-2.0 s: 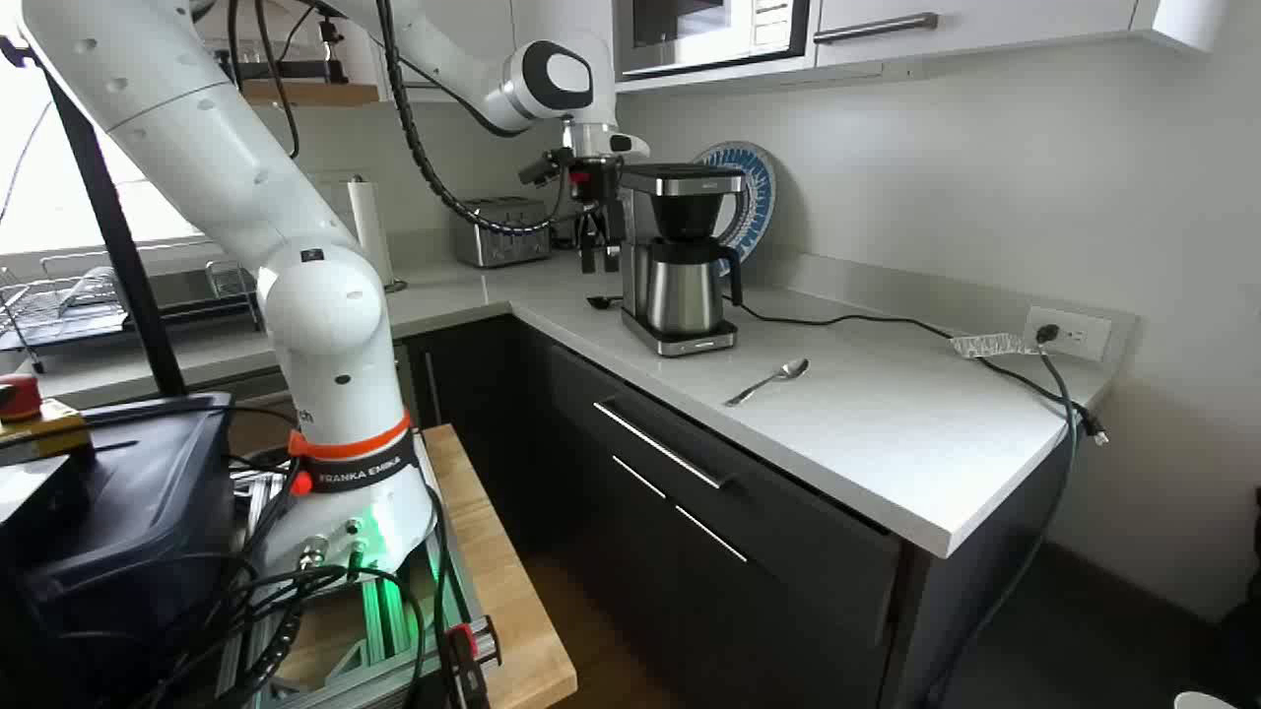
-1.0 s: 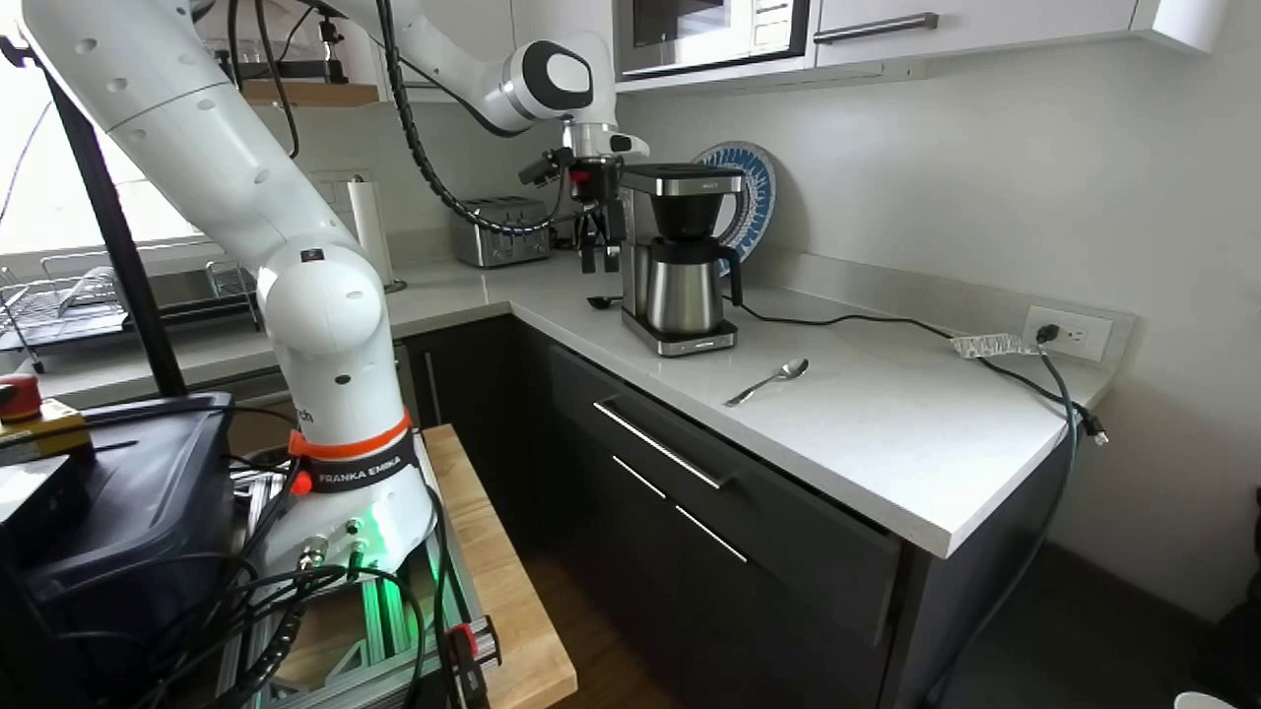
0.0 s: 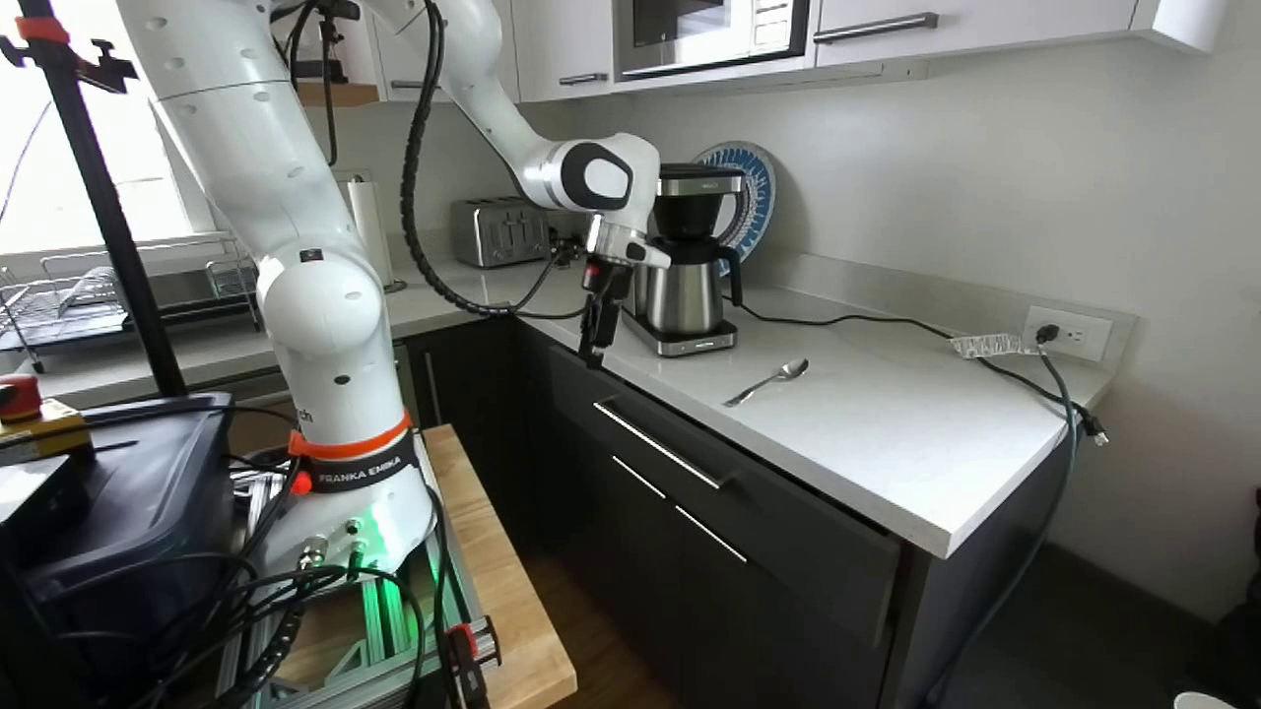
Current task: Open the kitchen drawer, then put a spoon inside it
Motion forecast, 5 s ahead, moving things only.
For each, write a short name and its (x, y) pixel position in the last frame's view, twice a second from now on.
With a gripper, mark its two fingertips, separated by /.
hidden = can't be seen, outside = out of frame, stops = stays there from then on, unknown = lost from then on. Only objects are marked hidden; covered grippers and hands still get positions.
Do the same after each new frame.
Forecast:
gripper: (594, 369)/(585, 358) (605, 418)/(603, 396) (606, 426)/(608, 402) (614, 438)/(625, 408) (604, 462)/(628, 428) (605, 467)/(635, 433) (605, 468)/(637, 433) (607, 468)/(639, 431) (607, 469)/(638, 432) (607, 471)/(638, 434) (571, 489)/(603, 455)

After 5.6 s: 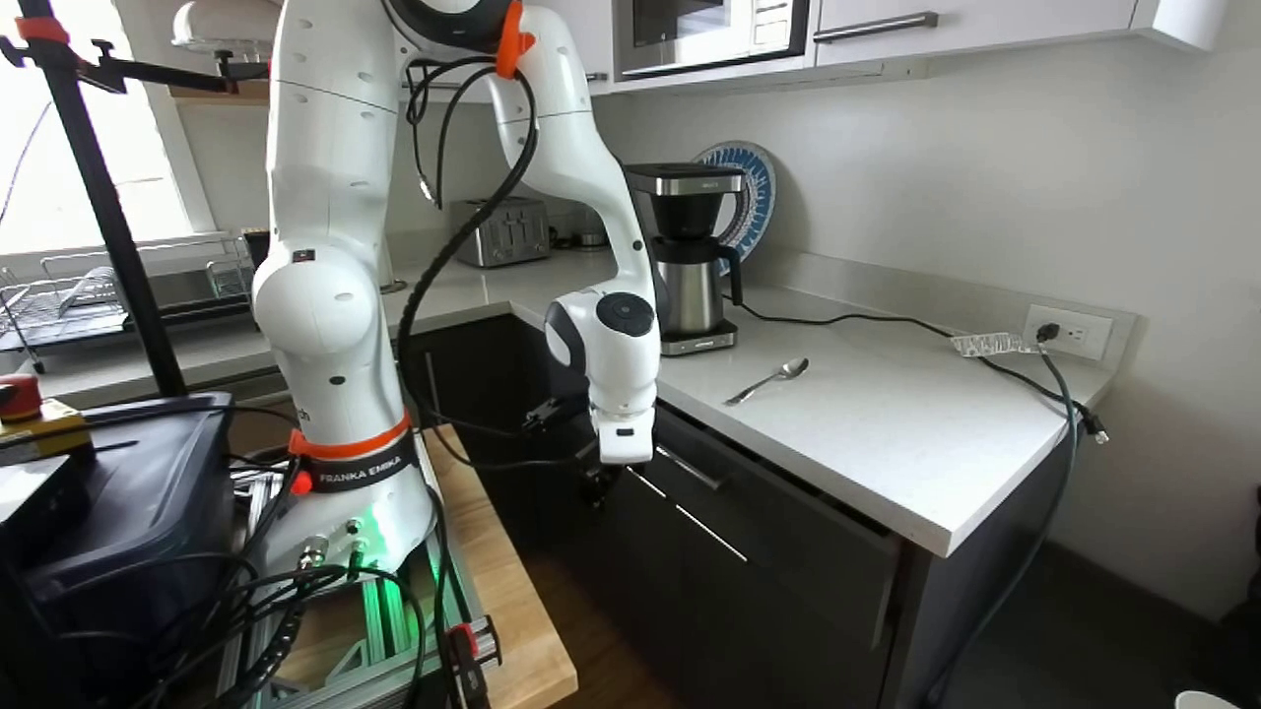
gripper: (599, 508)/(634, 474) (611, 506)/(652, 476) (631, 508)/(671, 476) (649, 516)/(692, 482) (676, 496)/(716, 456) (683, 463)/(715, 421) (667, 456)/(697, 415) (659, 457)/(688, 418) (658, 457)/(688, 418) (662, 465)/(692, 427) (664, 471)/(693, 433)

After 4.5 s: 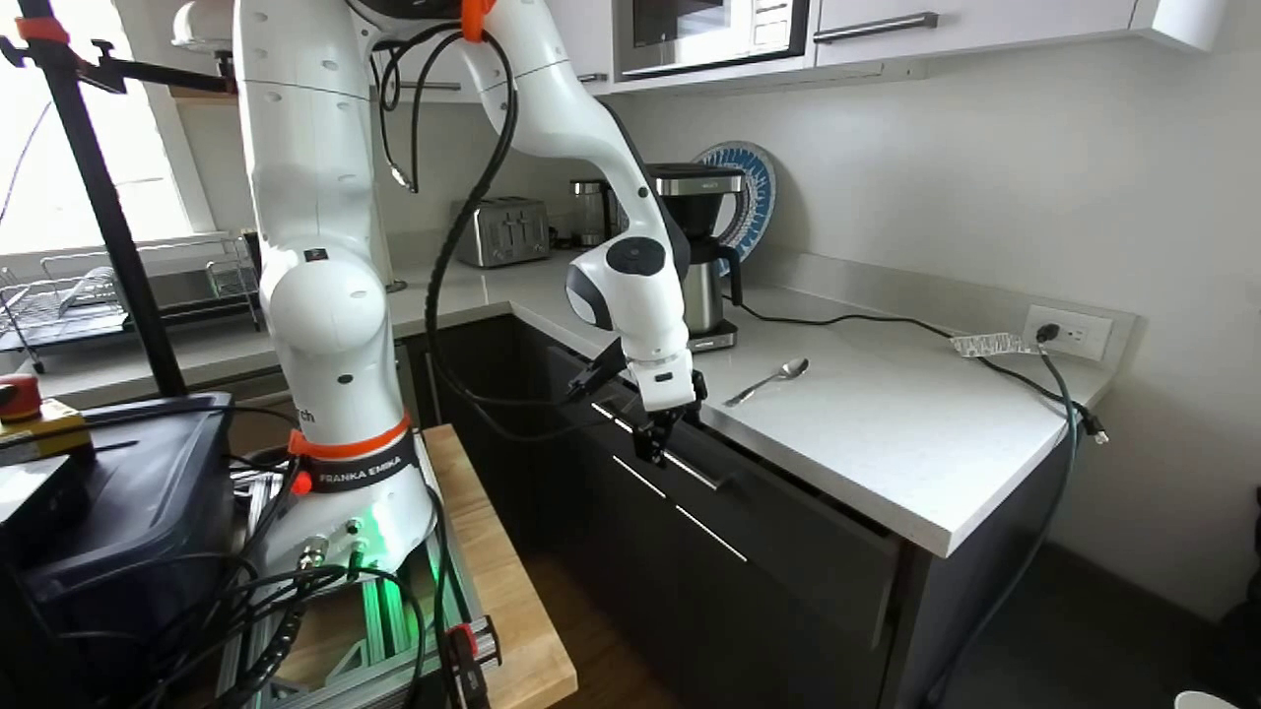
dark kitchen drawer: (717, 494) (717, 494) (715, 496) (712, 502) (707, 507) (703, 510) (701, 512) (699, 514) (695, 517) stops
gripper: (661, 465)/(691, 426) (664, 471)/(693, 433) (664, 474)/(692, 437) (656, 478)/(685, 441) (643, 469)/(679, 433) (643, 467)/(678, 431) (628, 484)/(661, 449) (620, 497)/(651, 464) (619, 506)/(650, 475) (611, 508)/(643, 479) (606, 499)/(639, 472)

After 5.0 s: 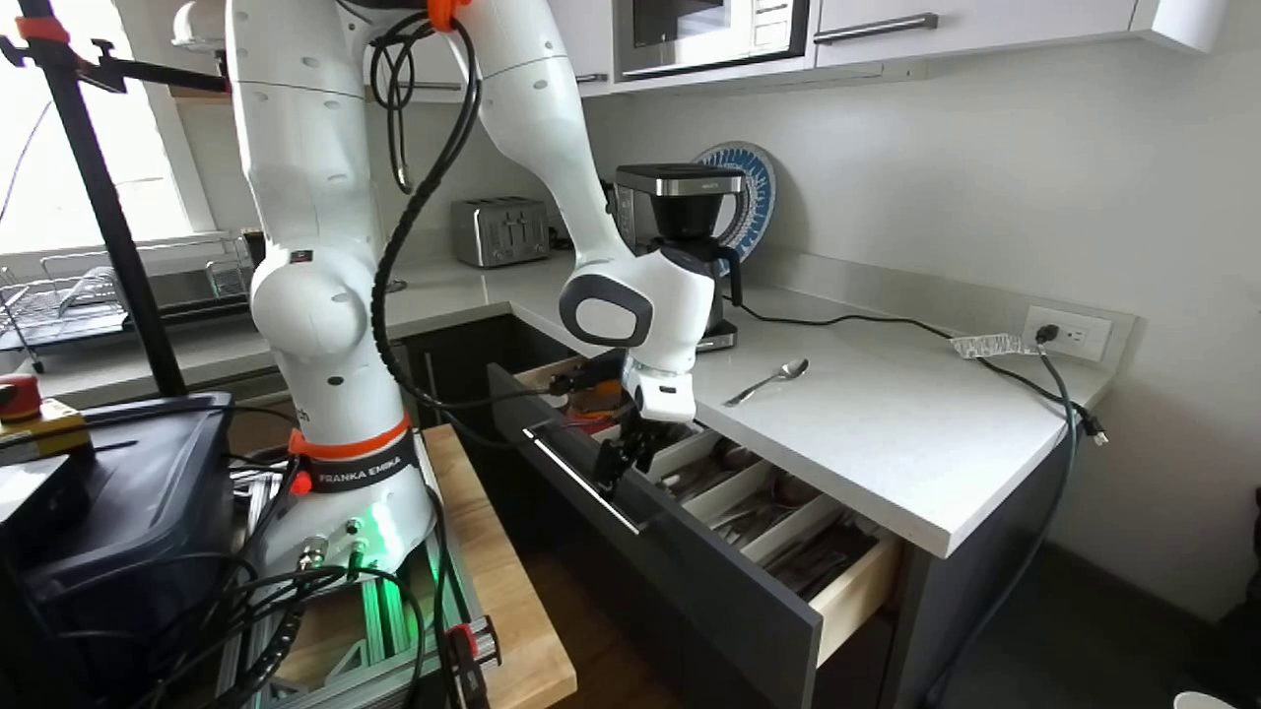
metal spoon: (768, 382) (768, 382) (768, 382) (768, 382) (768, 382) (768, 382) (768, 382) (768, 382) (767, 381) (757, 372) (747, 363)
gripper: (606, 499)/(639, 472) (657, 472)/(685, 439) (695, 428)/(712, 391) (723, 403)/(726, 368) (759, 353)/(736, 329) (771, 346)/(737, 328) (786, 365)/(749, 349) (785, 383)/(752, 367) (775, 384)/(763, 378) (768, 387)/(764, 385) (754, 372)/(751, 370)

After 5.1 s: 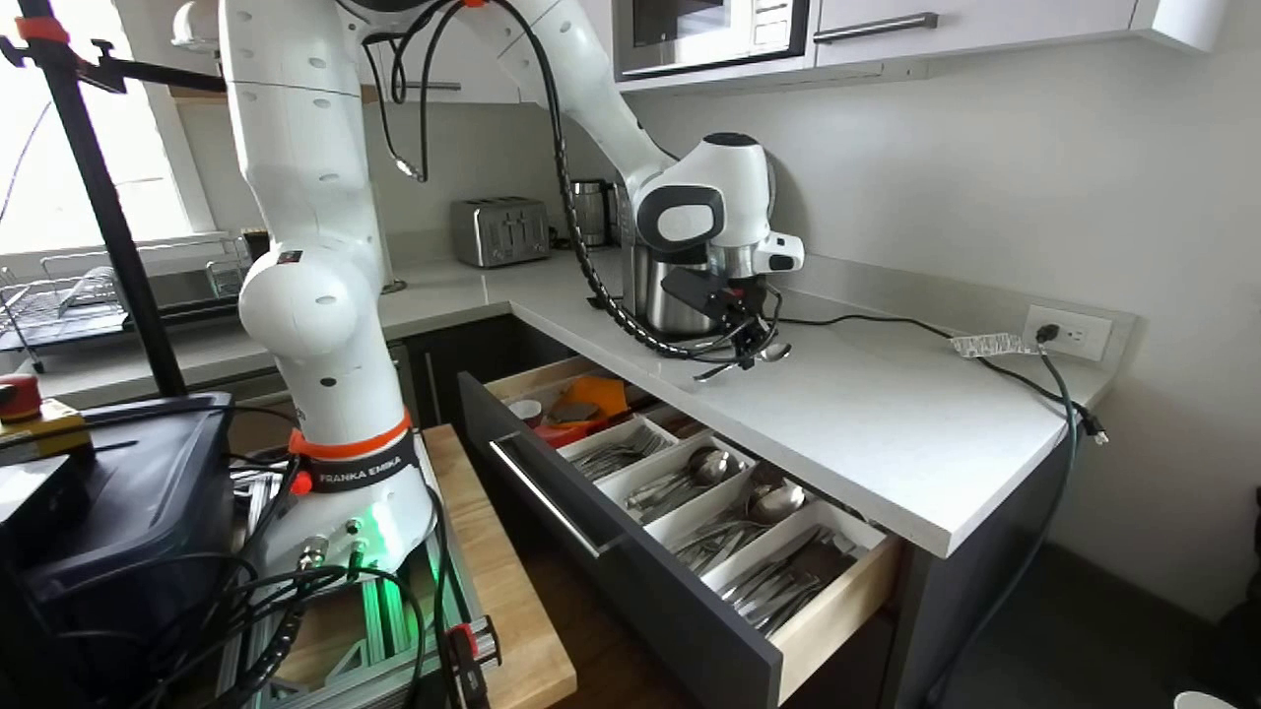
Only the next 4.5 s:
metal spoon: (745, 360) (699, 374) (663, 391) (646, 416) (648, 440) (666, 457) (680, 473) (684, 482) stops
gripper: (747, 367)/(743, 365) (706, 369)/(702, 367) (664, 399)/(660, 397) (645, 419)/(642, 417) (648, 445)/(644, 442) (669, 459)/(666, 456) (686, 468)/(683, 466) (680, 490)/(677, 487) (696, 485)/(677, 468) (700, 478)/(664, 448)

